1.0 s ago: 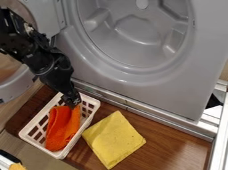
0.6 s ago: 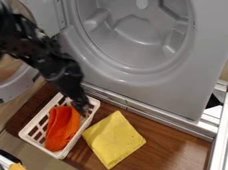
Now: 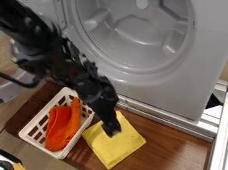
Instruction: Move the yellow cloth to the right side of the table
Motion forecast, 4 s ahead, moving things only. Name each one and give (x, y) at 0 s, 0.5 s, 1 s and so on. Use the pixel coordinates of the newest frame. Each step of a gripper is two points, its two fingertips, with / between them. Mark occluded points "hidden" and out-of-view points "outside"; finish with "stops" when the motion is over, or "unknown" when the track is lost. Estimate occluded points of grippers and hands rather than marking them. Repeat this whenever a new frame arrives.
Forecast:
yellow cloth: (114, 139) (114, 139) (114, 139) (124, 141) (142, 145) (156, 148) (160, 151) (163, 154) (166, 157)
black robot gripper: (110, 138)/(116, 135) (114, 151)/(121, 148) (116, 152)/(122, 149) (127, 155)/(133, 152) (144, 158)/(151, 156) (159, 162)/(166, 160) (162, 163)/(169, 160) (166, 164)/(173, 160) (169, 165)/(176, 161)

